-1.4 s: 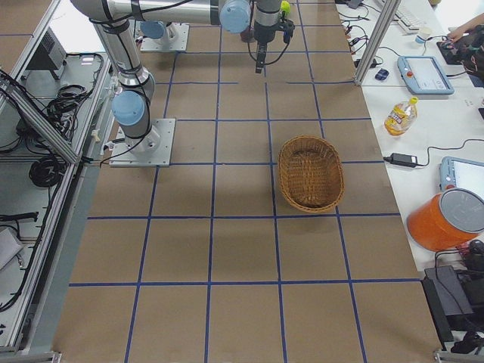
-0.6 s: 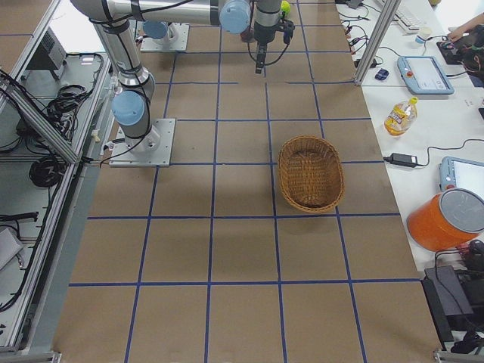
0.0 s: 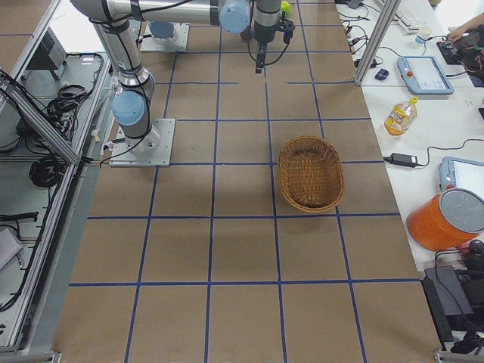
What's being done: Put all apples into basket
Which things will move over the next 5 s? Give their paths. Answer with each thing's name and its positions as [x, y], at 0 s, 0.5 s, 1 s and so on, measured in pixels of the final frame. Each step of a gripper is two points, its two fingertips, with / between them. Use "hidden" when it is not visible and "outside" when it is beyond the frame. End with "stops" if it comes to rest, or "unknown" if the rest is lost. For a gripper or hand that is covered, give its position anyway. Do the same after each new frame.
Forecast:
dark red apple: [247, 35] [247, 35] [247, 35] [248, 36] [255, 43] [262, 50] [267, 57] [266, 65] [265, 73] [265, 77] [265, 77]
robot's left gripper: outside/[246, 7] [246, 18]/[245, 26] [245, 24]/[244, 33] [245, 27]/[244, 35] [253, 29]/[254, 36] [259, 45]/[263, 52] [261, 64]/[265, 72] [261, 68]/[265, 76] [269, 43]/[274, 52] [268, 13]/[270, 21] outside/[259, 5]
robot's right gripper: [260, 57]/[258, 73] [260, 57]/[258, 73] [260, 57]/[258, 73] [260, 57]/[258, 73] [260, 57]/[259, 73] [260, 57]/[259, 72] [260, 58]/[258, 73] [256, 65]/[254, 80] [264, 68]/[263, 83] [268, 64]/[270, 78] [266, 63]/[269, 77]

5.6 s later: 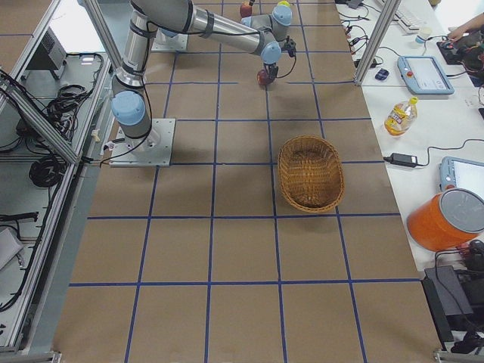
dark red apple: [265, 77] [265, 77] [267, 78] [277, 81] [286, 84] [296, 102] [304, 140] [306, 158] [308, 176] [310, 192] [311, 193]
red-yellow apple: [246, 11] [246, 11] [247, 12] [250, 17] [253, 21] [257, 34] [262, 55] [262, 63] [262, 70] [262, 76] [262, 76]
robot's left gripper: outside/[250, 5] [249, 2]/[245, 11] [247, 6]/[244, 13] [249, 7]/[247, 13] [254, 13]/[252, 20] [257, 32]/[259, 40] [262, 62]/[264, 69] [260, 67]/[263, 76] [267, 38]/[270, 47] [277, 2]/[276, 11] outside/[282, 1]
robot's right gripper: [266, 65]/[270, 79] [266, 67]/[270, 81] [265, 70]/[268, 84] [266, 72]/[268, 83] [280, 71]/[281, 83] [299, 96]/[301, 110] [304, 145]/[308, 161] [307, 176]/[312, 193] [310, 183]/[314, 199] [312, 178]/[317, 197] [308, 135]/[312, 154]

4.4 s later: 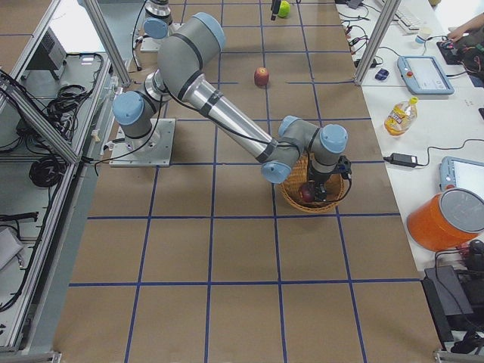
red-yellow apple: [262, 76] [262, 76] [262, 76] [262, 76] [262, 76] [262, 76] [262, 76] [264, 76] [281, 94] [297, 116] [301, 137]
green apple: [283, 8] hidden hidden hidden hidden [278, 9] hidden hidden hidden [262, 74] [262, 74]
robot's left gripper: [274, 6]/[274, 15] outside/[282, 1] outside/[282, 6] [285, 7]/[284, 15] [285, 7]/[284, 15] [283, 8]/[281, 15] [277, 17]/[277, 25] [276, 30]/[278, 39] [269, 51]/[271, 60] [263, 70]/[265, 80] [266, 65]/[270, 75]
robot's right gripper: [311, 179]/[316, 199] [309, 144]/[313, 163] [299, 85]/[299, 101] [280, 60]/[275, 73] [266, 64]/[261, 74] [264, 67]/[259, 78] [263, 70]/[259, 81] [266, 70]/[262, 79] [286, 79]/[281, 90] [299, 110]/[296, 123] [306, 138]/[306, 153]

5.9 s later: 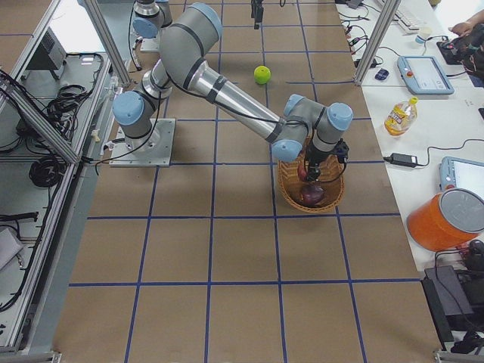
green apple: [262, 74] [262, 74] [262, 74] [262, 74] [262, 74] [262, 74] [262, 74] [262, 74] [262, 74] [264, 74] [280, 76]
robot's left gripper: [250, 9]/[253, 19] outside outside stops
robot's right gripper: [305, 166]/[306, 181] [304, 163]/[305, 182] [300, 141]/[301, 160] [294, 84]/[291, 100] [277, 54]/[273, 67] [273, 54]/[268, 65] [270, 59]/[265, 70] [264, 65]/[260, 75] [264, 68]/[260, 79] [264, 70]/[260, 80] [277, 65]/[272, 75]

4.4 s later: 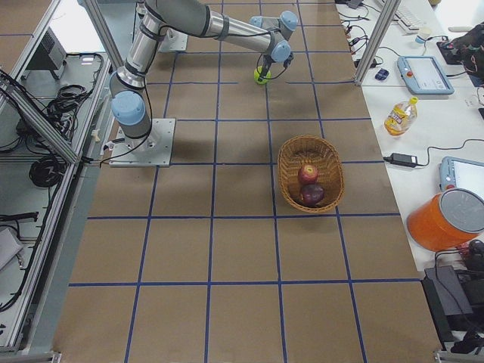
green apple: [262, 74] [278, 76] [291, 84] [299, 107] [302, 126] [303, 141] [304, 156] stops
robot's right gripper: [264, 70]/[260, 80] [274, 65]/[270, 75] [296, 81]/[293, 93] [303, 117]/[301, 131] [302, 138]/[301, 153] [304, 146]/[303, 160] [304, 145]/[302, 162] [302, 120]/[301, 137] [280, 77]/[279, 93] [262, 54]/[260, 68] [260, 48]/[258, 62]

